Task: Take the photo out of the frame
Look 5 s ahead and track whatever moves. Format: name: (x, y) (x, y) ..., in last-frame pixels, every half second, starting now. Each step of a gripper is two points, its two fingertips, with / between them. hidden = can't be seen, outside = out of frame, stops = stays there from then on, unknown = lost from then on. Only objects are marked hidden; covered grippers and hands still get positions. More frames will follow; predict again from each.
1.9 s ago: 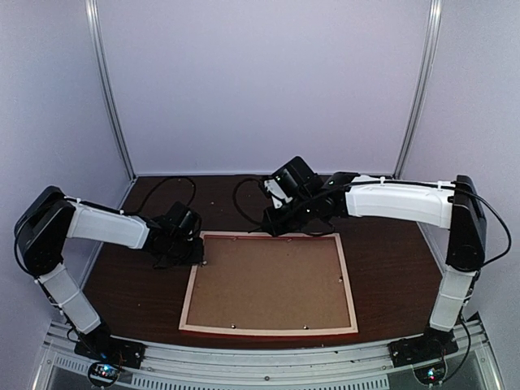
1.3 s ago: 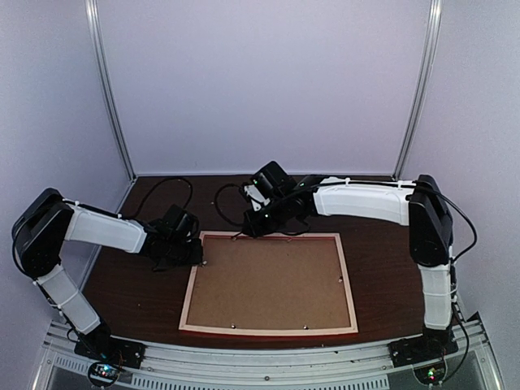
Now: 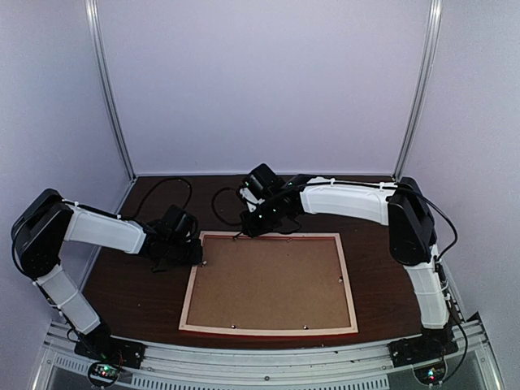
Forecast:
red-handled screwdriver: (251, 226) (253, 229) (256, 231) (256, 233) (253, 235) (257, 237) (283, 236) (319, 234) (319, 233) (312, 232) (300, 222)
robot's left gripper: (196, 258)/(201, 257) (196, 258)/(200, 257) (196, 257)/(200, 257) (196, 258)/(200, 257) (195, 258)/(199, 258) (194, 259)/(198, 258) (187, 261)/(196, 261) (196, 222)/(207, 223) (213, 216)/(222, 215) (216, 230)/(224, 229) (208, 244)/(216, 242)
robot's right gripper: (246, 231)/(251, 230) (248, 234)/(253, 233) (250, 236)/(254, 235) (249, 238)/(254, 236) (246, 243)/(251, 241) (248, 243)/(253, 241) (267, 237)/(272, 235) (312, 236)/(317, 234) (313, 236)/(319, 235) (309, 237)/(314, 236) (295, 229)/(300, 228)

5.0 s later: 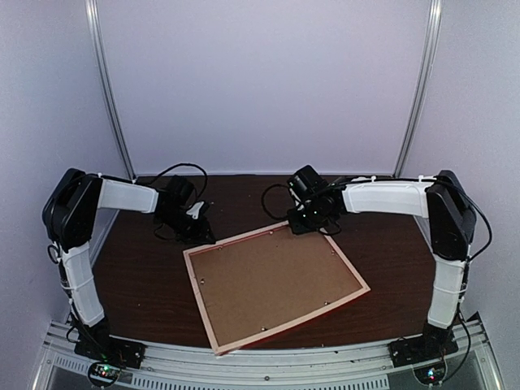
wooden picture frame: (271, 275) (276, 271) (277, 271) (277, 271) (277, 271) (273, 271) (263, 273) (255, 277) (248, 280) stops
red-handled screwdriver: (299, 222) (287, 218) (289, 217) (311, 216) (327, 214) (328, 213) (328, 215) (323, 218) (294, 232) (246, 260) (216, 286)
robot's left gripper: (208, 245)/(215, 244) (203, 264)/(210, 263) (205, 241)/(216, 242) (229, 234)/(239, 237) (233, 242)/(240, 246) (230, 244)/(234, 246) (213, 253)/(218, 254) (198, 263)/(204, 264) (189, 273)/(194, 273) (182, 276)/(191, 276) (185, 272)/(193, 272)
robot's right gripper: (294, 228)/(298, 227) (278, 224)/(283, 223) (282, 224)/(286, 223) (305, 218)/(310, 216) (319, 216)/(324, 215) (320, 217)/(325, 216) (319, 219)/(324, 217) (315, 220)/(320, 219) (288, 234)/(293, 232) (232, 267)/(236, 265) (203, 294)/(207, 291)

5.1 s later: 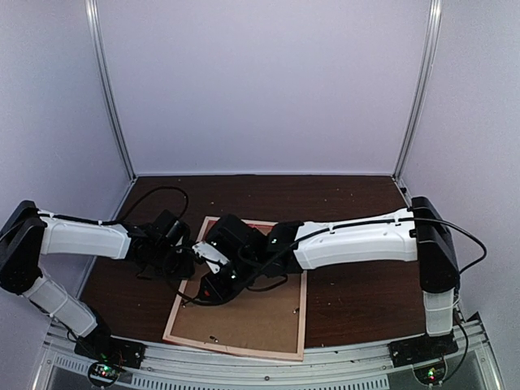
red-handled screwdriver: (207, 293) (207, 295) (207, 297) (205, 297) (202, 295) (205, 294) (210, 295) (216, 293) (221, 274) (226, 255) (226, 250)
robot's right gripper: (201, 297)/(205, 294) (202, 302)/(206, 298) (200, 301)/(204, 298) (199, 304)/(203, 301) (198, 299)/(202, 296) (201, 298)/(205, 295) (207, 300)/(211, 296) (214, 299)/(219, 295) (240, 271)/(245, 267) (224, 251)/(228, 248) (215, 255)/(219, 252)

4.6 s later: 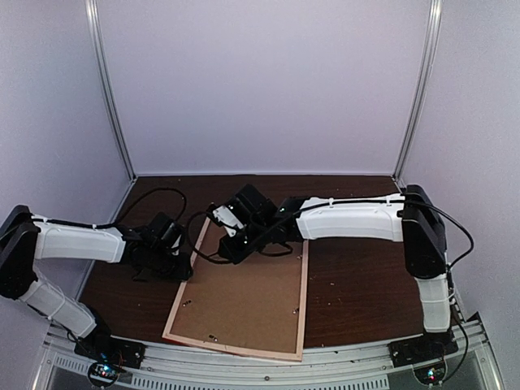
robot's right gripper: (220, 254)/(224, 251) (214, 254)/(218, 251) (213, 253)/(217, 250) (214, 252)/(218, 250) (218, 250)/(222, 248) (219, 253)/(223, 250) (219, 255)/(224, 252) (219, 257)/(223, 254) (219, 258)/(223, 255) (220, 261)/(224, 257) (232, 254)/(237, 250)

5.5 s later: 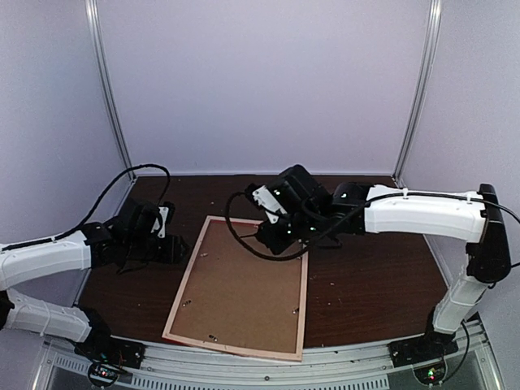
wooden picture frame: (245, 281) (245, 281) (245, 281) (245, 281) (245, 281) (254, 282) (259, 281) (258, 281) (258, 281) (258, 281) (263, 276)
red-handled screwdriver: (265, 235) (284, 237) (297, 242) (304, 238) (300, 221) (292, 215) (287, 213) (289, 215) (302, 214) (317, 214) (323, 213)
robot's left gripper: (175, 248)/(189, 249) (192, 231)/(206, 239) (224, 204)/(234, 213) (228, 205)/(237, 207) (223, 214)/(232, 212) (216, 232)/(224, 230) (209, 232)/(217, 232) (212, 223)/(221, 226) (220, 225)/(228, 230) (222, 230)/(224, 232) (219, 227)/(221, 230)
robot's right gripper: (258, 237)/(263, 234) (278, 240)/(282, 237) (304, 257)/(309, 255) (297, 236)/(303, 235) (295, 226)/(300, 226) (285, 220)/(290, 219) (279, 219)/(284, 218) (280, 221)/(285, 220) (294, 219)/(299, 218) (309, 218)/(314, 217) (315, 215)/(320, 215)

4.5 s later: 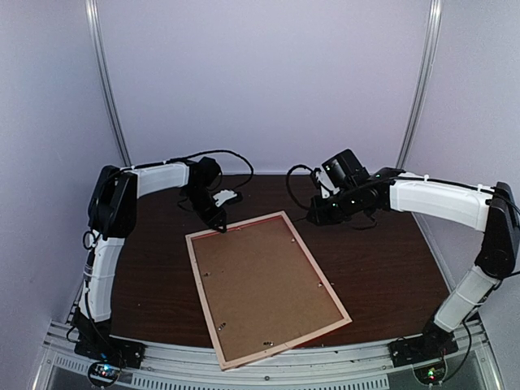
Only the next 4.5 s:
wooden picture frame: (258, 281) (263, 276) (268, 263) (267, 256) (270, 258) (272, 262) (273, 264) (274, 268) (275, 271) (275, 272)
red-handled screwdriver: (318, 214) (323, 213) (323, 213) (325, 220) (316, 226) (290, 229) (259, 234) (240, 236) (231, 241) (227, 242)
robot's left gripper: (222, 230)/(224, 232) (219, 227)/(221, 230) (209, 228)/(212, 229) (196, 241)/(199, 242) (195, 254)/(198, 254) (197, 264)/(200, 264) (197, 267)/(200, 267) stops
robot's right gripper: (309, 218)/(314, 217) (315, 215)/(320, 215) (315, 215)/(320, 215) (316, 222)/(321, 222) (308, 229)/(313, 228) (283, 232)/(288, 231) (246, 237)/(251, 236) (232, 242)/(236, 240) (222, 245)/(227, 244) (220, 248)/(225, 247)

